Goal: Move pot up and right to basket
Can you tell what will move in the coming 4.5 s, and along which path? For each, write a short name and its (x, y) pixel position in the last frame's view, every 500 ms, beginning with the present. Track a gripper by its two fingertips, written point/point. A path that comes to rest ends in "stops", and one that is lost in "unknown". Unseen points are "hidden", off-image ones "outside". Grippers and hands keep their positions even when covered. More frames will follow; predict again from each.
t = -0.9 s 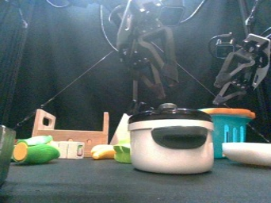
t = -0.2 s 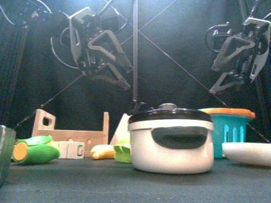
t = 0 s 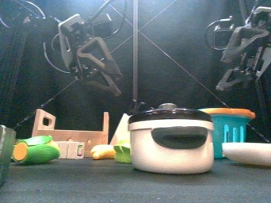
white pot with black lid: (171, 140) (171, 140) (171, 140) (171, 140) (171, 140) (171, 140) (171, 141) (165, 141) (166, 141) (169, 141)
green toy star fruit: (128, 152) (128, 152) (128, 152) (128, 152) (128, 152) (128, 152) (125, 151) (122, 150) stops
robot's left gripper: (120, 88)/(120, 69) (106, 88)/(103, 71) (104, 108)/(92, 89) (117, 115)/(109, 100) (128, 129)/(125, 116) (134, 133)/(134, 121) (138, 135)/(140, 125) (139, 135)/(143, 127) (141, 132)/(146, 126) (138, 118)/(142, 110)
robot's right gripper: (226, 55)/(221, 84) (236, 42)/(224, 72) (245, 84)/(234, 102) (238, 102)/(227, 118) (239, 114)/(228, 126) (219, 118)/(212, 129) (208, 126)/(203, 134) (193, 128)/(191, 133) (190, 132)/(190, 136) (190, 116)/(189, 121)

